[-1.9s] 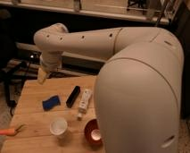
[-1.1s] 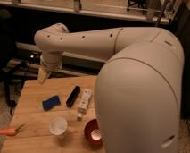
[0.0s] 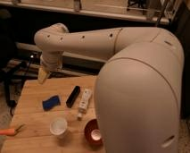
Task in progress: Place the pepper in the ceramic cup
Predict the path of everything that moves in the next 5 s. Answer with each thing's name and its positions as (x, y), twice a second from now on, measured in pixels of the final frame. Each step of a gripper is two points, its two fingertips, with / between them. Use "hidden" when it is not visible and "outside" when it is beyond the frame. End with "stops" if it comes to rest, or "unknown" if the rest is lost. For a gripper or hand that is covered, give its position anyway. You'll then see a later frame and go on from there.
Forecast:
robot's right gripper: (59, 71)/(43, 87) (47, 70)/(34, 88) (19, 79)/(9, 100) (10, 88)/outside (5, 97)/outside (5, 106)/outside (9, 111)/(2, 133) (12, 115)/(5, 137) (13, 118)/(8, 139) (15, 120)/(10, 142) (14, 129)/(12, 139)

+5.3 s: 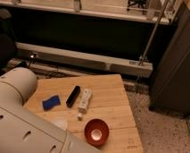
orange pepper: hidden hidden (16, 97) (31, 84) (49, 86) (57, 100) (44, 117) (35, 115) (39, 111) (39, 112) (43, 115)
robot's right gripper: (13, 133)/(12, 136) (13, 124)/(13, 126) (19, 99)/(18, 101) (35, 93)/(34, 94) (54, 94)/(54, 95) (61, 109)/(61, 111) (48, 127)/(48, 129) (44, 120)/(43, 122) (46, 118)/(46, 119) (45, 120)/(45, 121) (48, 123)/(48, 124)

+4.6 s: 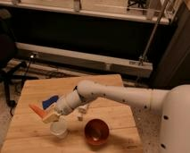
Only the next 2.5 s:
orange pepper: (39, 112) (44, 115) (48, 117) (49, 118) (50, 119) (50, 123)
robot's right gripper: (46, 120)/(46, 121) (49, 124)/(49, 125) (54, 124)/(54, 125) (53, 121)/(53, 130) (53, 116)/(55, 135) (53, 116)/(55, 135)

